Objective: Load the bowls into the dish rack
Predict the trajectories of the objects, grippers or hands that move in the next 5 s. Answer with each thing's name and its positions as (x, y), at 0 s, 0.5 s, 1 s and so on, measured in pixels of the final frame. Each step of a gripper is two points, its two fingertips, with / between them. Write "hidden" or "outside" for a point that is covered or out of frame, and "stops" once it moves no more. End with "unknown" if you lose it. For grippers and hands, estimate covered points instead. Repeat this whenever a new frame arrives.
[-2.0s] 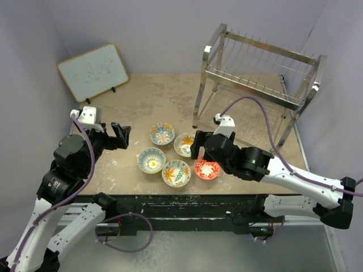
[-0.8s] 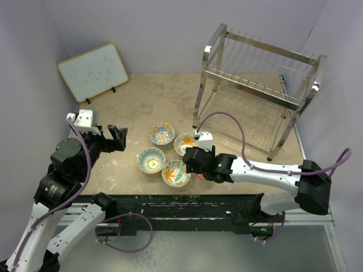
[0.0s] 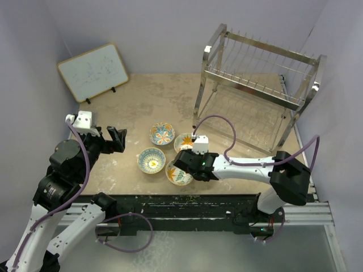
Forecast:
red and white patterned bowl: hidden hidden hidden hidden hidden (205, 155) (202, 142) (208, 130) (211, 119) (212, 112) (213, 100)
robot's right gripper: (191, 165)/(199, 165) (192, 161)/(201, 162) (194, 163)/(200, 163) (198, 165)/(198, 165) (201, 157)/(201, 157) (196, 150)/(196, 150) (198, 139)/(198, 139) (205, 124)/(205, 124) (211, 113)/(211, 113) (214, 106)/(214, 106) (215, 96)/(215, 96)

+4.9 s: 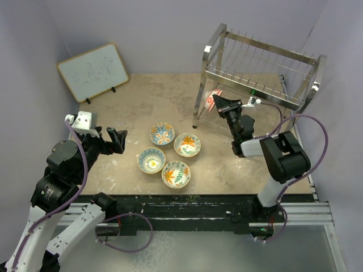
red and white patterned bowl: (213, 100) (212, 105) (214, 107) (216, 111) (211, 110) stops
robot's right gripper: (215, 95)/(215, 95) (215, 99)/(215, 99) (219, 102)/(219, 102) (221, 105)/(221, 106) (229, 105)/(229, 108) (229, 93)/(231, 98) (218, 102)/(223, 107) (213, 104)/(218, 109) (213, 102)/(221, 110) (206, 102)/(213, 108) (206, 104)/(208, 105)

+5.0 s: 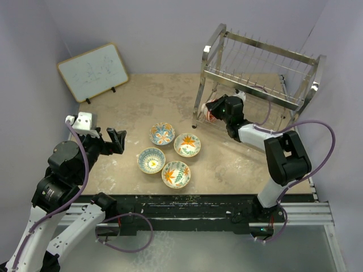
red and white patterned bowl: (210, 110) (210, 110) (210, 110) (212, 110) (213, 103) (217, 101) (219, 101) (222, 102) (225, 106) (228, 111) (231, 112)
robot's right gripper: (206, 104)/(208, 105) (207, 104)/(207, 104) (210, 104)/(210, 104) (211, 103)/(211, 103) (215, 93)/(215, 93) (217, 98)/(217, 98) (220, 96)/(220, 96) (225, 98)/(225, 98) (230, 104)/(230, 104) (236, 109)/(237, 115) (241, 102)/(242, 111)

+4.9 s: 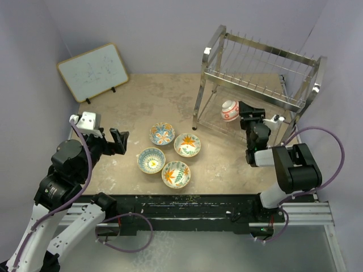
red and white patterned bowl: (231, 111) (233, 115) (233, 118) (233, 118) (233, 118) (233, 118) (232, 118) (235, 117) (241, 116) (241, 116) hidden
robot's right gripper: (241, 102)/(242, 110) (241, 108)/(244, 121) (243, 106)/(249, 122) (236, 112)/(248, 126) (233, 114)/(244, 122) (230, 112)/(241, 118) (230, 110)/(238, 114) (236, 112)/(244, 117) (254, 114)/(260, 120) (246, 117)/(254, 122) (232, 115)/(240, 119)

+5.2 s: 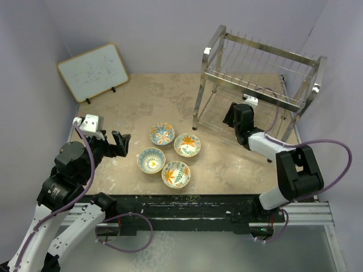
red and white patterned bowl: hidden (242, 115) (244, 115) hidden hidden (261, 115) (267, 115) (273, 115) stops
robot's right gripper: (227, 115)/(236, 118) (221, 108)/(230, 110) (230, 109)/(240, 112) (238, 103)/(248, 107) (236, 106)/(246, 109) (242, 110)/(252, 114) (254, 110)/(264, 115) (265, 107)/(274, 113) (266, 107)/(276, 113) (257, 108)/(270, 114) (236, 112)/(251, 116)

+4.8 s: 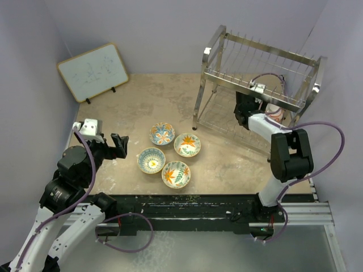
white bowl with orange flower: (187, 145) (187, 145) (187, 145) (187, 145) (187, 145) (187, 145) (189, 144) (189, 145) (196, 145) (194, 134) (197, 128)
robot's right gripper: (244, 109)/(258, 114) (226, 117)/(242, 119) (214, 127)/(230, 128) (200, 140)/(217, 139) (172, 147)/(185, 142) (170, 146)/(178, 143) (178, 145)/(180, 145) (178, 144)/(178, 144) (188, 143)/(188, 143) (192, 130)/(192, 130) (202, 119)/(202, 119)

